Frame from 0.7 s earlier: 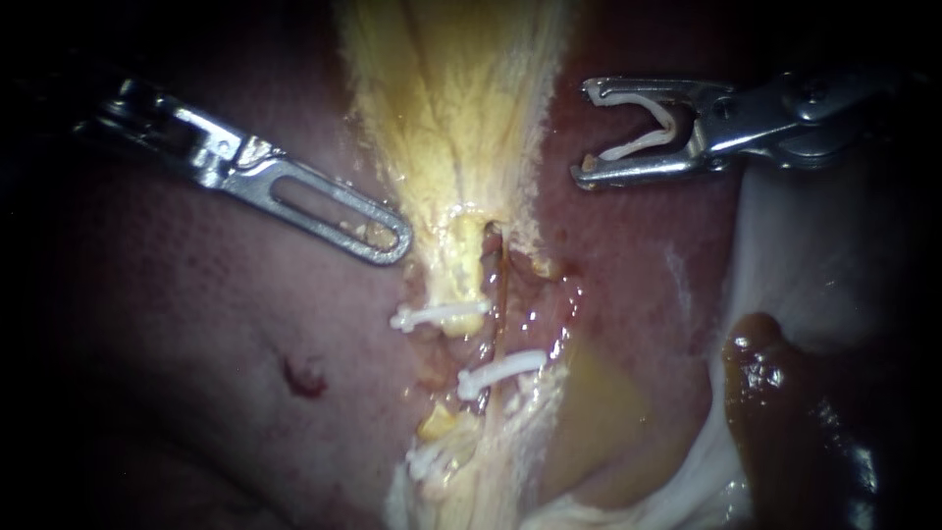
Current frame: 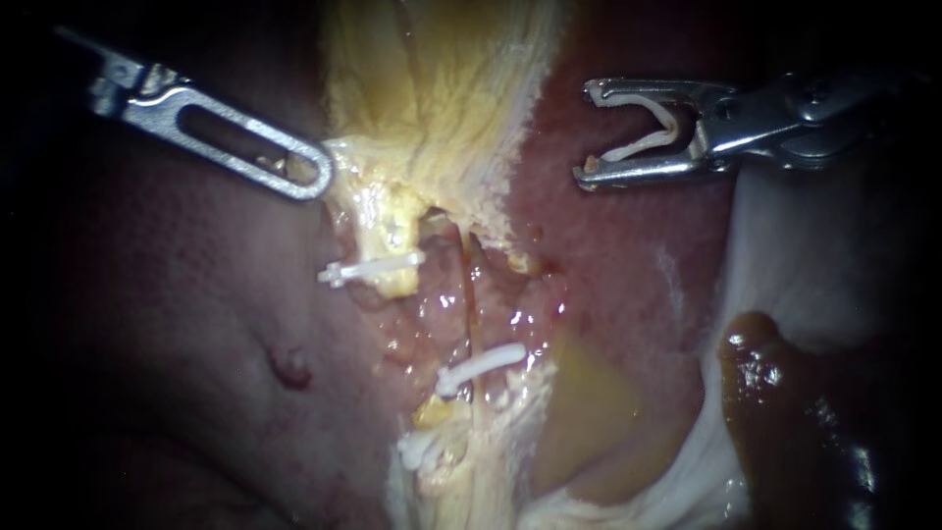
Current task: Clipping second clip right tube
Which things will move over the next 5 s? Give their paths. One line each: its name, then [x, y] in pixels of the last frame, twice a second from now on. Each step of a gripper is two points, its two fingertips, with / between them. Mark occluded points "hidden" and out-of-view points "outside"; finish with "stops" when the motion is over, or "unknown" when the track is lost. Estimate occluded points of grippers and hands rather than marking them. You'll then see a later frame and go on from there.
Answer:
white surgical clip: [636, 124] [614, 205] [590, 282] [557, 334] [523, 338] [494, 347] [481, 372] [480, 391] stops
right gripper: [586, 85]/[575, 177] [560, 170]/[560, 259] [534, 250]/[541, 337] [506, 304]/[508, 385] [480, 312]/[477, 387] [452, 319]/[442, 395] [435, 347]/[438, 421] [427, 372]/[440, 442] [427, 380]/[438, 430] [427, 387]/[436, 419] [427, 393]/[434, 409]

